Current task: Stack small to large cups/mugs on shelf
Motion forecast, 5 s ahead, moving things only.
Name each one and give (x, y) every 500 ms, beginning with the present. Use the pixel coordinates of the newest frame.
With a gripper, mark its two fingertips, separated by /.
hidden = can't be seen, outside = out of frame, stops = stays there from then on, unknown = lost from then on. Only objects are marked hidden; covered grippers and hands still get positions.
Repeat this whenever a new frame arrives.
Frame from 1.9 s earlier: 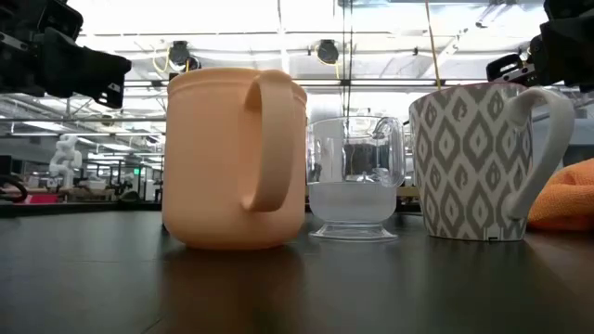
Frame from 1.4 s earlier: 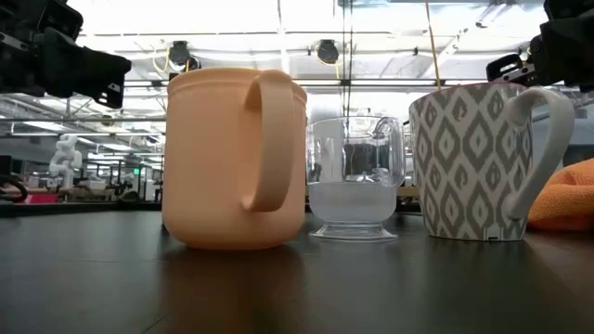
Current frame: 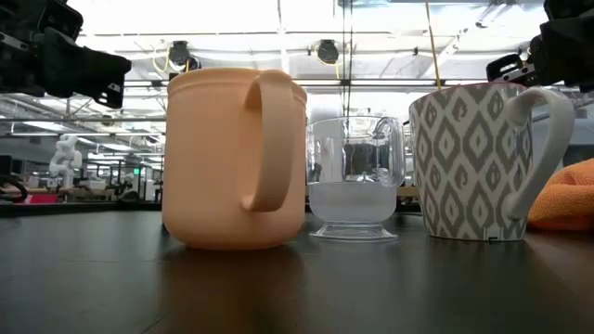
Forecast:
right gripper: (543, 25)/(541, 30) (542, 0)/(540, 5) (541, 0)/(539, 5) (511, 15)/(508, 19) (484, 4)/(481, 4) (451, 0)/(448, 0) (422, 0)/(419, 0) (417, 15)/(413, 17) (442, 80)/(437, 79) (440, 107)/(432, 104) (443, 119)/(426, 114)

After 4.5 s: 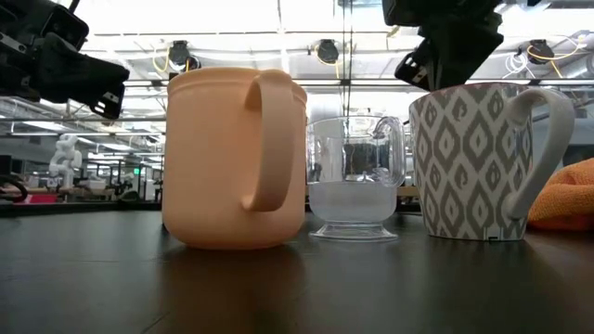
gray and white patterned mug: (483, 161) (483, 161) (483, 161) (483, 161) (483, 161) (484, 160) (489, 159) (494, 159) (471, 158) (461, 131) (462, 114)
right gripper: (440, 107)/(432, 104) (443, 119)/(426, 114) (456, 119)/(424, 112) (466, 119)/(424, 111) (467, 125)/(422, 115) (465, 131)/(423, 121) (454, 132)/(429, 125) (444, 134)/(434, 130) (433, 134)/(426, 131) (427, 111)/(420, 109) (428, 96)/(420, 94)

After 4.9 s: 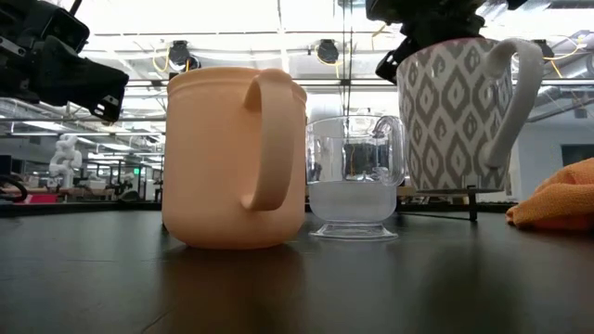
gray and white patterned mug: (462, 114) (461, 113) (421, 93) (419, 100) (416, 100) (390, 113) (375, 121) (358, 126) (340, 129) (320, 127) (300, 120)
left gripper: (127, 76)/(129, 79) (127, 76)/(129, 79) (127, 76)/(129, 79) (127, 76)/(129, 79) (126, 78)/(127, 81) (125, 79)/(127, 82) (125, 79)/(127, 82) (125, 83)/(126, 86) (124, 88)/(126, 91) stops
right gripper: (428, 96)/(420, 95) (427, 96)/(420, 94) (400, 77)/(394, 76) (399, 84)/(393, 83) (396, 84)/(390, 83) (381, 95)/(376, 94) (369, 102)/(364, 101) (354, 106)/(350, 105) (339, 109)/(335, 108) (322, 107)/(318, 106) (304, 101)/(300, 100)

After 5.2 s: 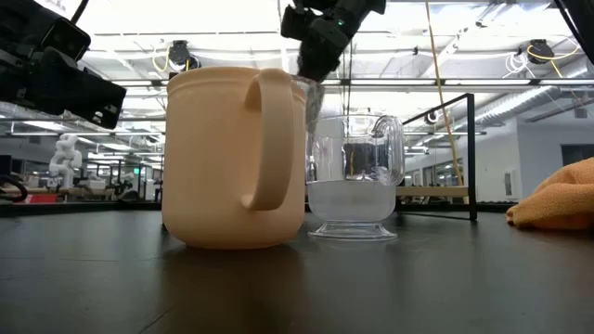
gray and white patterned mug: (292, 118) (292, 125) (300, 132) (311, 136) (313, 143) (308, 144) stops
right gripper: (297, 98)/(293, 97) (298, 105)/(294, 104) (305, 113)/(301, 112) (314, 117)/(310, 116) (315, 123)/(311, 122) (311, 123)/(307, 122) (310, 123)/(306, 122) (308, 123)/(303, 122) (310, 123)/(301, 122) (310, 123)/(301, 122) (311, 116)/(302, 116)

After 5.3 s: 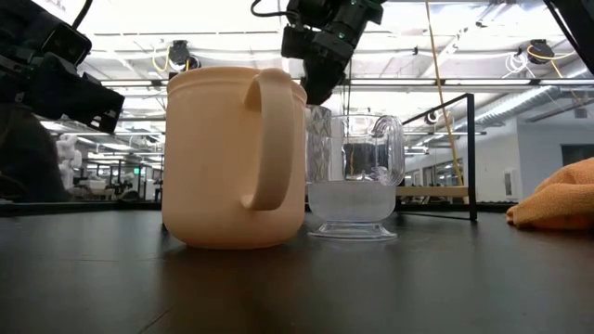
right gripper: (312, 111)/(303, 111) (310, 103)/(304, 103) (308, 102)/(304, 101) (320, 68)/(316, 67) (331, 33)/(328, 32) (368, 13)/(364, 12) (405, 0)/(401, 0) (434, 0)/(432, 0) (448, 10)/(446, 13) (462, 24)/(461, 28) (479, 36)/(477, 39)

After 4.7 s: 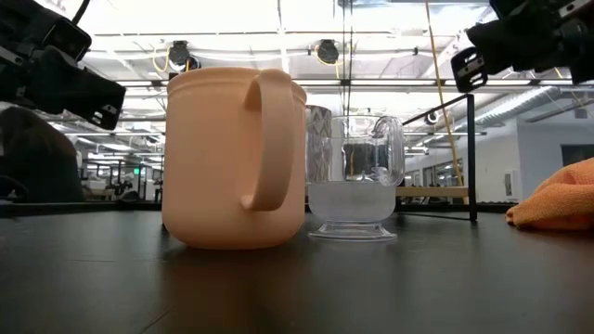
left gripper: (123, 88)/(125, 91) (123, 88)/(125, 91) (123, 88)/(125, 91) (123, 88)/(125, 91) (123, 88)/(125, 91) (130, 78)/(132, 81) (148, 48)/(149, 52) (174, 26)/(176, 30) (207, 32)/(209, 36) (237, 37)/(239, 41) (273, 32)/(274, 36)
right gripper: (469, 31)/(467, 34) (485, 39)/(484, 43) (498, 39)/(497, 43) (511, 39)/(510, 43) (524, 39)/(523, 44) stops

